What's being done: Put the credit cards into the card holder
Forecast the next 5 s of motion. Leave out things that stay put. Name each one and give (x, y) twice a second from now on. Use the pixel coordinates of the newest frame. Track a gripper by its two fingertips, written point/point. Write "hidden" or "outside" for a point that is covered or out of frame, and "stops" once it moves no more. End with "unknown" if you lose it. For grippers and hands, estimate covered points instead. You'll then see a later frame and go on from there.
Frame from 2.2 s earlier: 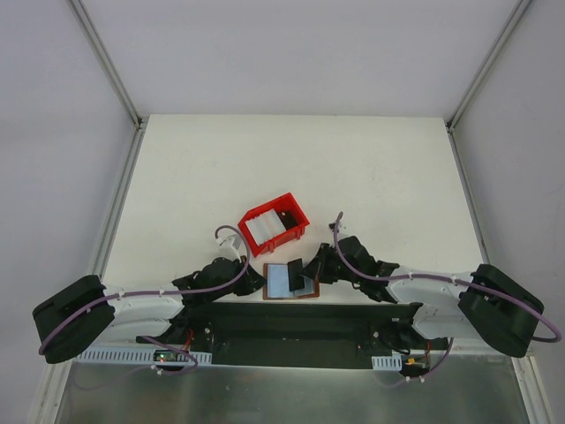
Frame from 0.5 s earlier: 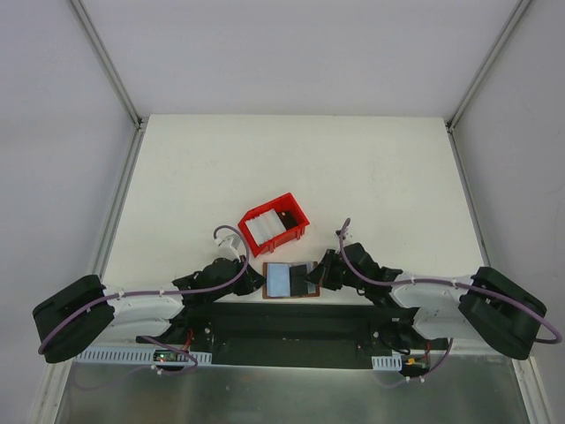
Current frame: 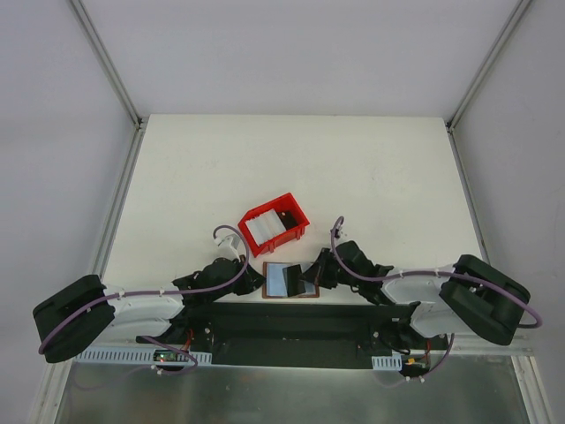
brown card holder: (290, 280) (290, 279) (291, 279) (291, 279) (290, 279) (286, 278) (280, 279) (278, 279) (277, 276) (277, 274) (278, 271)
red plastic bin: (274, 224) (274, 224) (274, 224) (274, 224) (274, 224) (274, 224) (274, 224) (274, 224) (277, 223) (285, 221) (294, 218)
black credit card: (296, 280) (295, 277) (291, 277) (286, 279) (281, 279) (274, 279) (269, 279) (267, 279) (265, 277) (266, 275) (267, 272)
black credit card: (282, 220) (282, 220) (282, 220) (282, 220) (282, 220) (282, 220) (282, 220) (282, 220) (285, 219) (293, 217) (302, 215)
robot's left gripper: (266, 278)/(266, 278) (266, 278)/(266, 278) (267, 278)/(267, 278) (267, 278)/(267, 278) (267, 277)/(267, 277) (260, 278)/(260, 278) (256, 279)/(256, 279) (255, 279)/(255, 279) (253, 276)/(253, 276) (253, 274)/(253, 274) (254, 271)/(254, 271)
robot's right gripper: (300, 277)/(300, 277) (300, 272)/(300, 272) (291, 276)/(291, 276) (286, 274)/(295, 276) (280, 276)/(285, 276) (278, 270)/(292, 268) (282, 228)/(299, 226) (277, 212)/(293, 210) (282, 216)/(297, 214) (297, 214)/(313, 213) (295, 210)/(313, 209)

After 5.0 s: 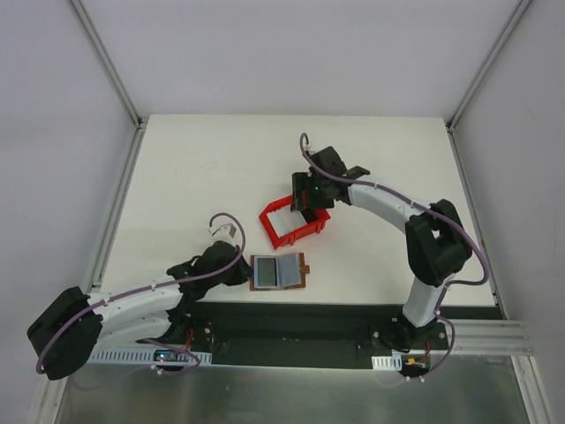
black credit card: (303, 215) (303, 215) (299, 216) (296, 215) (296, 212) (296, 215) (290, 241) (283, 263) (271, 264) (268, 269) (267, 270)
robot's right gripper: (293, 209)/(311, 208) (284, 215)/(302, 214) (284, 215)/(298, 214) (292, 215)/(294, 215) (298, 210)/(298, 210) (301, 204)/(301, 204) (307, 221)/(307, 221) (288, 260)/(288, 260) (272, 261)/(272, 261) (272, 264)/(272, 264) (268, 268)/(268, 268)

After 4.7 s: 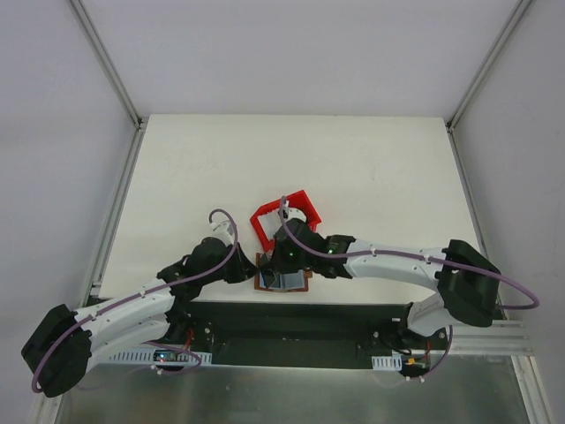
black credit card: (267, 270) (267, 269) (291, 273) (296, 274) (296, 272) (297, 266) (302, 265) (302, 269) (297, 270) (281, 268) (284, 264)
robot's left gripper: (260, 269)/(260, 269) (260, 269)/(260, 269) (262, 266)/(262, 266) (276, 267)/(276, 267) (260, 274)/(260, 274) (257, 277)/(257, 277) (256, 276)/(256, 276) (257, 276)/(257, 276) (258, 275)/(258, 275) (262, 274)/(262, 274) (265, 275)/(265, 275)
robot's right gripper: (269, 266)/(269, 266) (270, 264)/(270, 264) (294, 270)/(294, 270) (293, 272)/(293, 272) (312, 257)/(312, 257) (300, 263)/(300, 263) (306, 263)/(306, 263) (306, 267)/(306, 267) (301, 268)/(301, 268) (283, 265)/(283, 265) (288, 256)/(288, 256)

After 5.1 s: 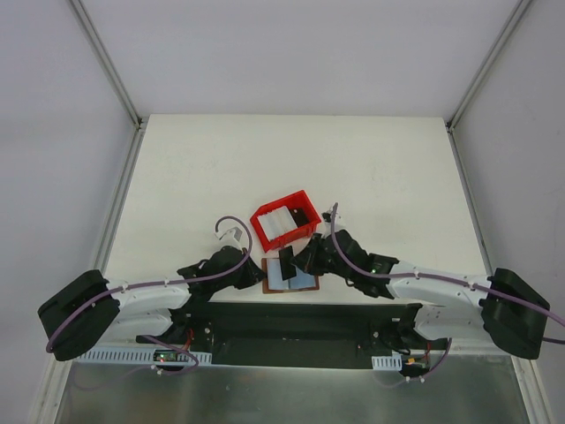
black credit card: (287, 262) (295, 273) (293, 271) (292, 271) (290, 273) (289, 273) (284, 274) (279, 275) (276, 276) (275, 273) (275, 271)
robot's right gripper: (291, 260)/(291, 260) (300, 269)/(300, 269) (297, 270)/(297, 270) (297, 270)/(297, 270) (296, 271)/(296, 271) (295, 272)/(295, 272) (287, 273)/(291, 273) (281, 273)/(290, 274) (278, 274)/(288, 274) (285, 220)/(304, 218) (279, 218)/(299, 216)

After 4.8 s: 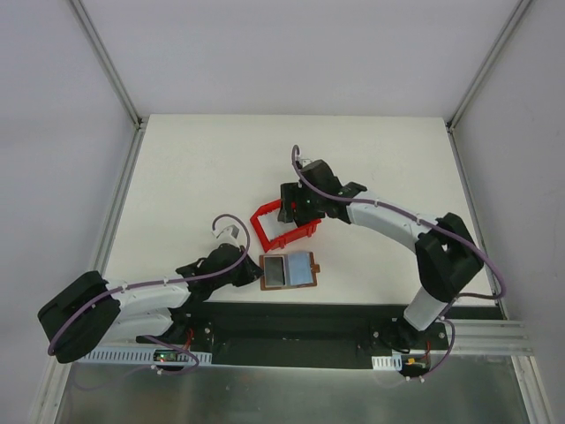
black credit card: (292, 217) (292, 217) (292, 217) (291, 217) (290, 216) (293, 210) (312, 218) (313, 242) (311, 264) (303, 263) (286, 267)
robot's right gripper: (280, 218)/(300, 215) (274, 222)/(294, 220) (276, 217)/(292, 217) (284, 216)/(290, 216) (289, 214)/(290, 214) (296, 204)/(296, 204) (316, 214)/(316, 214) (318, 257)/(318, 257) (314, 261)/(314, 261) (305, 257)/(305, 257) (288, 264)/(288, 264)

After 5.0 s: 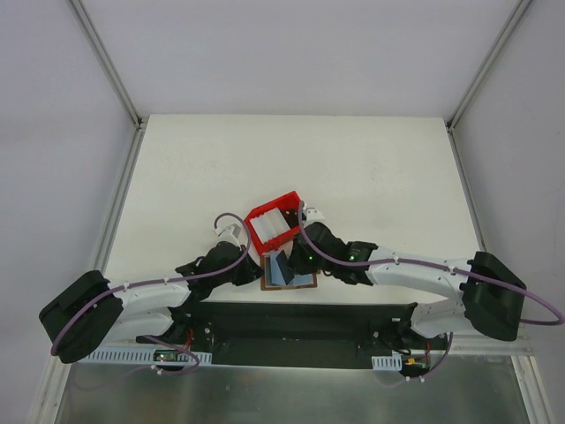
black credit card: (285, 267) (292, 263) (291, 268) (291, 269) (289, 269) (290, 270) (285, 271) (280, 273) (275, 272) stops
robot's right gripper: (288, 263)/(288, 263) (292, 260)/(292, 260) (296, 267)/(296, 267) (299, 268)/(299, 268) (294, 268)/(294, 268) (296, 269)/(296, 269) (290, 270)/(290, 270) (283, 271)/(287, 272) (275, 272)/(284, 272) (277, 271)/(287, 270) (276, 219)/(296, 216)

